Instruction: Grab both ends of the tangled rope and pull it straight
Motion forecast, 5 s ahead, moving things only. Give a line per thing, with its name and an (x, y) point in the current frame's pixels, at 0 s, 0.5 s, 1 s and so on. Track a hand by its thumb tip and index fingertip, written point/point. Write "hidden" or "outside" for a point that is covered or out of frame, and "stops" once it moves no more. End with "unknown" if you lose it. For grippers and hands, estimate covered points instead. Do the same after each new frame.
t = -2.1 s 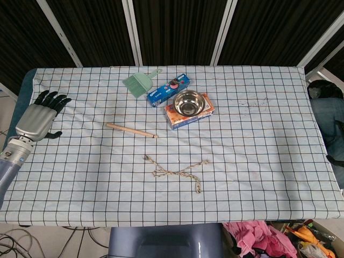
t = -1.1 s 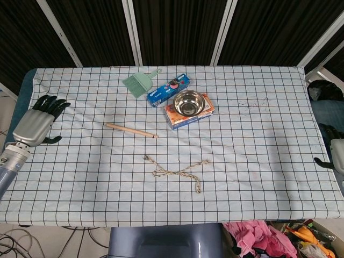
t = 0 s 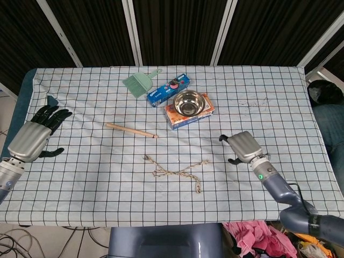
left robot hand: (63, 149)/(72, 113) (68, 150)/(78, 115) (68, 150)/(78, 115) (68, 150)/(78, 115) (69, 150)/(79, 116) (70, 150)/(80, 116) (69, 150)/(80, 116) (69, 150)/(80, 116) (74, 150)/(87, 119) (91, 152)/(106, 127) (116, 158)/(133, 138)
right robot hand: (228, 160)/(220, 140) (208, 167)/(204, 154) (199, 169)/(196, 160) (197, 166)/(195, 159) (200, 166)/(199, 161) (200, 166)/(200, 162) (199, 166)/(199, 163) (199, 166)/(199, 163) (199, 166)/(199, 163) (200, 165)/(200, 162) (202, 164)/(203, 162)

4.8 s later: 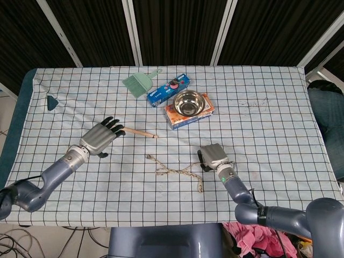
beige braided rope: (179, 172) (181, 171) (183, 170) (184, 168) (185, 167) (185, 167) (186, 166) stops
left robot hand: (107, 155)/(125, 134) (130, 162)/(146, 143) (134, 162)/(152, 144) (141, 161)/(155, 146) (147, 159)/(157, 149) (151, 158)/(158, 151) (154, 157)/(159, 152) stops
right robot hand: (202, 165)/(202, 162) (204, 163)/(204, 161) (205, 162)/(206, 159) (206, 159)/(207, 156) (206, 157)/(207, 155) stops

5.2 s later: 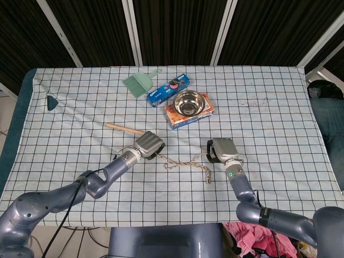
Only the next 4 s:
beige braided rope: (187, 164) (190, 153) (191, 151) (193, 153) (196, 153) (198, 152) (197, 157) stops
left robot hand: (156, 155)/(158, 153) (149, 149)/(151, 147) (129, 144)/(132, 142) (109, 144)/(112, 141) (101, 144)/(104, 142) (98, 146)/(100, 144) (99, 152)/(101, 149) (100, 154)/(103, 151) (97, 153)/(110, 126)
right robot hand: (208, 155)/(209, 153) (220, 152)/(221, 149) (252, 154)/(253, 151) (274, 159)/(275, 156) (287, 159)/(288, 156) (295, 159)/(297, 156) (294, 163)/(296, 161) (290, 168)/(291, 165) (291, 170)/(298, 139)

